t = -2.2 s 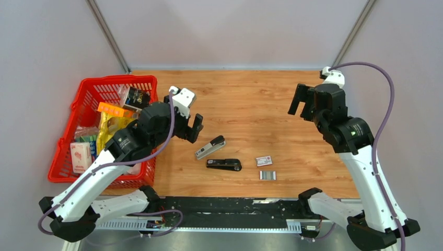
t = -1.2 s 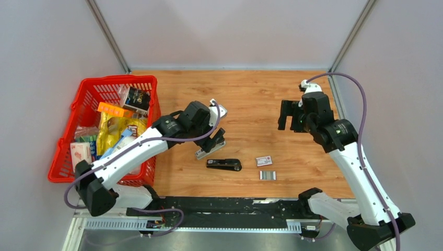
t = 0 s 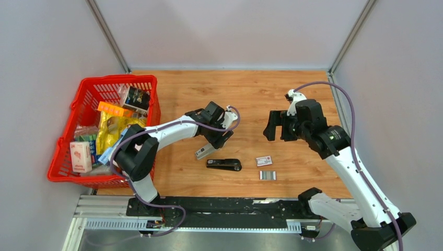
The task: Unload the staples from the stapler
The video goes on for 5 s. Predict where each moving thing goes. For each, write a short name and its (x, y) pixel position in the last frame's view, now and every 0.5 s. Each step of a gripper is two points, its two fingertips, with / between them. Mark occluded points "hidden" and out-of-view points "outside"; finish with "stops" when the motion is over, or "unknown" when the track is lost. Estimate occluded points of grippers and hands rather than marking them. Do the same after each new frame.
grey and black stapler: (210, 147) (210, 147) (210, 145) (214, 141) (216, 155) (215, 162) (214, 164) (215, 164) (217, 162) (220, 158) (221, 152)
robot's left gripper: (214, 137)/(221, 146) (213, 139)/(219, 145) (213, 139)/(216, 143) (218, 132)/(220, 137) (218, 148)/(219, 153) (219, 155)/(218, 161) (219, 156)/(218, 162) (219, 157)/(218, 163) (222, 153)/(221, 159) (224, 147)/(224, 153) (224, 142)/(224, 148)
robot's right gripper: (265, 132)/(285, 130) (264, 133)/(284, 131) (264, 133)/(285, 131) (263, 129)/(283, 124) (243, 153)/(254, 137) (231, 165)/(236, 148) (226, 163)/(229, 148) (224, 162)/(226, 153) (232, 165)/(233, 162) (233, 165)/(236, 155) (237, 147)/(246, 132)

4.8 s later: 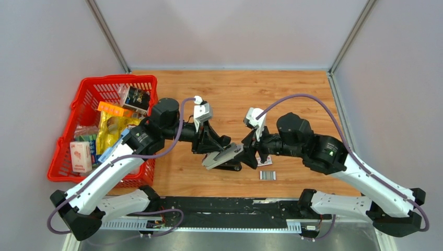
grey and black stapler: (221, 153) (221, 150) (219, 146) (219, 144) (218, 144) (215, 143) (211, 138) (209, 133) (207, 130) (208, 128) (212, 126)
robot's left gripper: (224, 143)/(224, 149) (223, 139)/(224, 145) (220, 135)/(223, 140) (220, 134)/(223, 139) (220, 133)/(223, 138) (218, 128)/(221, 133) (217, 120)/(221, 124) (216, 113)/(220, 117) (213, 110)/(218, 113) (214, 104)/(219, 107) (218, 102)/(223, 105)
robot's right gripper: (235, 157)/(242, 142) (238, 132)/(239, 131) (232, 129)/(232, 129) (230, 129)/(230, 129) (230, 129)/(230, 129) (231, 135)/(231, 135) (226, 135)/(226, 135) (224, 134)/(224, 134) (220, 134)/(220, 134) (220, 139)/(220, 139) (217, 139)/(218, 139)

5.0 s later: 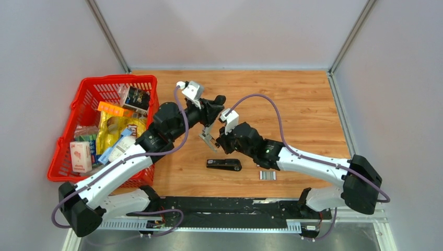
grey and black stapler: (212, 126) (213, 125) (214, 121) (213, 119) (211, 117) (208, 116) (205, 120) (204, 123) (205, 120) (206, 124) (213, 129)
robot's left gripper: (218, 102)/(223, 105) (220, 100)/(225, 103) (220, 96)/(225, 98) (221, 94)/(226, 96) (218, 95)/(223, 97) (209, 96)/(214, 99) (206, 98)/(211, 101) (206, 101)/(211, 103) (205, 106)/(210, 108) (205, 110)/(210, 113) (214, 117)/(218, 120)
robot's right gripper: (217, 139)/(217, 139) (215, 139)/(215, 139) (214, 135)/(214, 135) (212, 136)/(212, 136) (217, 133)/(217, 133) (228, 127)/(228, 127) (219, 145)/(219, 145) (210, 150)/(210, 150) (211, 136)/(211, 136) (222, 126)/(222, 126) (230, 114)/(230, 114)

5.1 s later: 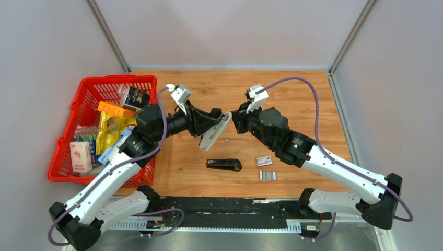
grey and black stapler: (215, 130) (216, 128) (214, 126) (215, 129) (212, 126) (203, 113) (199, 104) (197, 105) stops
red basket of packaged goods: (105, 131) (105, 131) (105, 131) (105, 131) (105, 131) (106, 130) (107, 127) (108, 123) (110, 119) stops
robot's left gripper: (216, 116)/(219, 120) (219, 116)/(221, 120) (218, 115)/(221, 119) (220, 120)/(223, 124) (214, 116)/(218, 119) (203, 101)/(208, 103) (199, 93)/(204, 94) (192, 96)/(197, 97) (192, 99)/(197, 99) (190, 99)/(198, 100) (188, 91)/(200, 93)
robot's right gripper: (230, 113)/(230, 113) (220, 111)/(220, 111) (219, 113)/(219, 113) (228, 119)/(228, 118) (248, 121)/(249, 121) (250, 130)/(251, 130) (248, 135)/(249, 135) (247, 137)/(248, 137) (246, 139)/(249, 138) (245, 139)/(251, 138) (246, 140)/(256, 138)

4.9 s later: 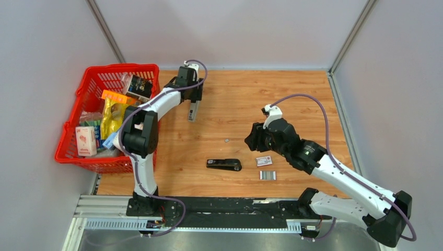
robot's left gripper: (187, 94)/(200, 96) (199, 92)/(212, 97) (223, 127)/(232, 139) (226, 152)/(230, 167) (229, 155)/(232, 170) (232, 157)/(234, 168) (233, 158)/(234, 162) (234, 152)/(235, 157) (235, 150)/(237, 156) (236, 153)/(236, 159) (236, 155)/(236, 160)
robot's right gripper: (246, 140)/(254, 138) (248, 140)/(264, 136) (255, 145)/(272, 140) (256, 151)/(274, 144) (256, 158)/(272, 149) (256, 159)/(271, 151) (257, 160)/(271, 152) (258, 157)/(273, 149) (258, 159)/(268, 148) (252, 155)/(252, 155) (244, 152)/(244, 152)

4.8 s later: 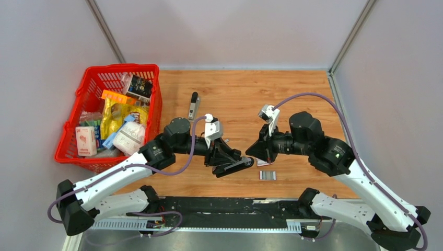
black stapler: (233, 164) (233, 164) (234, 163) (233, 158) (232, 153) (229, 150) (225, 147) (223, 146) (222, 143) (223, 140) (224, 136)
robot's left gripper: (236, 155)/(236, 161) (236, 153)/(237, 159) (236, 152)/(237, 158) (238, 145)/(239, 151) (236, 138)/(238, 143) (232, 135)/(235, 139) (228, 129)/(232, 132) (225, 125)/(229, 128) (223, 126)/(227, 129) (220, 125)/(224, 128) (226, 115)/(231, 118)
robot's right gripper: (246, 152)/(246, 152) (242, 153)/(242, 153) (245, 156)/(245, 156) (244, 157)/(244, 157) (245, 153)/(245, 153) (241, 149)/(241, 149) (237, 152)/(237, 152) (236, 157)/(236, 157) (233, 148)/(233, 148) (221, 153)/(221, 153) (218, 155)/(218, 155)

